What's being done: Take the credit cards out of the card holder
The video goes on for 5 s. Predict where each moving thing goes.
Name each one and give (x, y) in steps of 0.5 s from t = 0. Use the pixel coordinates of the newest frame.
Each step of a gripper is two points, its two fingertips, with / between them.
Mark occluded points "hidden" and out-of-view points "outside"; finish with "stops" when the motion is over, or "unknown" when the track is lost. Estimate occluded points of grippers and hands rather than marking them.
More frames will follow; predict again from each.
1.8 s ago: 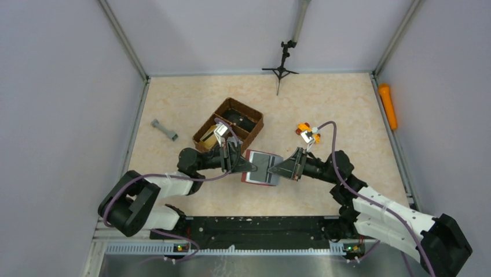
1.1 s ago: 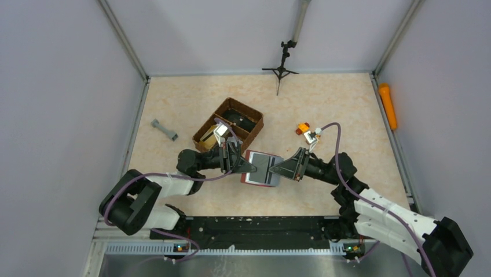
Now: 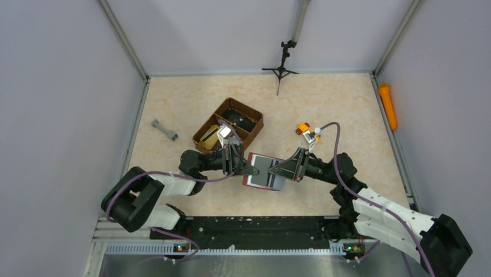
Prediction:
red card holder: (265, 171) (265, 173) (265, 174) (265, 174) (265, 174) (262, 170) (249, 167) (228, 160) (219, 159) (214, 161) (213, 163)
black credit card: (261, 171) (262, 173) (263, 174) (263, 174) (264, 174) (266, 172) (273, 164) (269, 130) (256, 105) (250, 109) (245, 118)
silver card with black stripe: hidden hidden hidden hidden hidden hidden (247, 166) (229, 160) (218, 159) (214, 161) (213, 163)
robot's left gripper: (259, 172)/(259, 172) (261, 173)/(259, 173) (260, 173)/(260, 174) (260, 174)/(259, 174) (260, 173)/(259, 173) (257, 170)/(257, 170) (245, 164)/(245, 164) (226, 156)/(226, 156) (213, 158)/(213, 158) (212, 160)/(212, 160) (212, 162)/(212, 162)
robot's right gripper: (269, 169)/(269, 169) (269, 170)/(269, 170) (270, 171)/(270, 171) (271, 172)/(271, 172) (272, 172)/(272, 172) (273, 170)/(273, 170) (278, 166)/(278, 166) (275, 128)/(275, 128) (253, 97)/(253, 97) (250, 106)/(250, 106) (240, 106)/(244, 103)

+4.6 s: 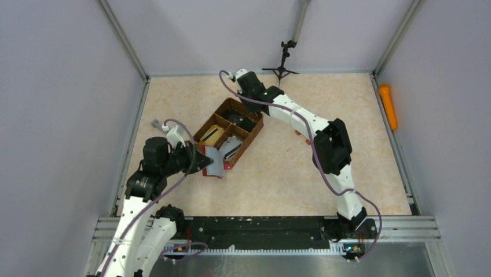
red card holder: (213, 161) (213, 164) (220, 162) (229, 159) (234, 156) (244, 152) (246, 139) (248, 137) (249, 142) (252, 144) (255, 146)
black credit card: (250, 111) (244, 119) stops
silver card with black stripe: (213, 161) (213, 164) (221, 162) (231, 159) (237, 156) (248, 152) (249, 138) (251, 136) (250, 142) (251, 144) (254, 147)
robot's left gripper: (212, 160)/(212, 160) (212, 162)/(213, 162) (219, 164)/(219, 164) (228, 161)/(228, 161) (228, 155)/(228, 155) (238, 151)/(238, 151) (241, 140)/(241, 140) (242, 137)/(242, 137) (240, 142)/(240, 143) stops
robot's right gripper: (250, 106)/(250, 106) (239, 106)/(243, 103) (242, 124)/(254, 118) (260, 147)/(271, 143) (266, 153)/(271, 153) (265, 151)/(266, 158) (264, 149)/(262, 156) (266, 145)/(261, 153) (268, 147)/(265, 150) (268, 143)/(267, 144) (270, 145)/(270, 145)

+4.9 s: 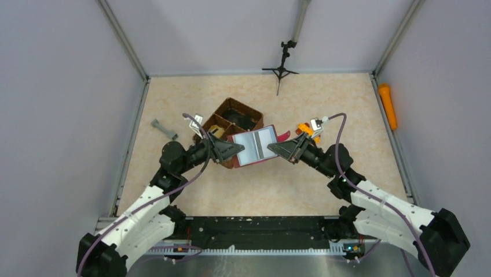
red card holder: (254, 146) (261, 148) (261, 151) (259, 151) (258, 152) (259, 152) (259, 152) (259, 150) (265, 153) stops
silver card with black stripe: (253, 146) (259, 150) (259, 152) (257, 152) (256, 153) (256, 152) (257, 153) (256, 150) (256, 155) stops
robot's left gripper: (242, 146)/(243, 146) (232, 153)/(238, 153) (256, 157)/(260, 157) (259, 153)/(261, 153) (258, 151)/(260, 152) (259, 151)/(260, 151) (260, 153)/(261, 152) (260, 151)/(260, 151) (261, 153)/(261, 153) stops

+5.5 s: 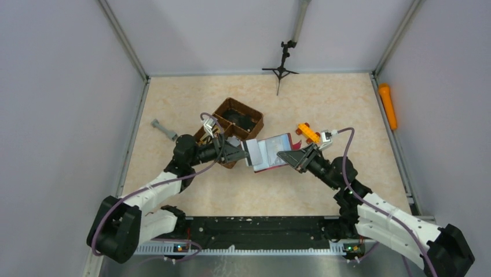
red card holder: (272, 152) (283, 145) (286, 146) (291, 145) (296, 145) (286, 150) (277, 153) (272, 153) (266, 158) stops
silver card with black stripe: (252, 152) (228, 137) (226, 138) (232, 142) (229, 149) (229, 148) (229, 148) (229, 148) hidden hidden hidden
robot's left gripper: (248, 153)/(248, 153) (229, 138)/(229, 138) (222, 139)/(222, 139) (227, 138)/(227, 138) (224, 140)/(235, 147) (225, 143)/(246, 151) (246, 155)/(252, 154) (250, 156)/(254, 154) (257, 155)/(257, 155) stops
robot's right gripper: (279, 153)/(279, 153) (288, 146)/(289, 146) (291, 148)/(292, 148) (298, 147)/(298, 147) (301, 148)/(302, 148) (292, 152)/(292, 152) (283, 155)/(284, 155) (280, 154)/(280, 154) (274, 159)/(274, 159) (280, 159)/(282, 158) (281, 159)/(282, 159)

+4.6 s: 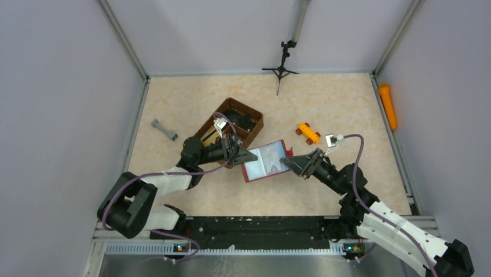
robot's right gripper: (281, 159)/(282, 158) (281, 159)/(281, 159) (271, 162)/(271, 162) (272, 161)/(272, 161) (271, 162)/(271, 162) (279, 159)/(280, 159) (281, 157)/(281, 157) (287, 155)/(293, 155) (281, 157)/(286, 154) (271, 164)/(275, 163) (272, 162)/(272, 162)

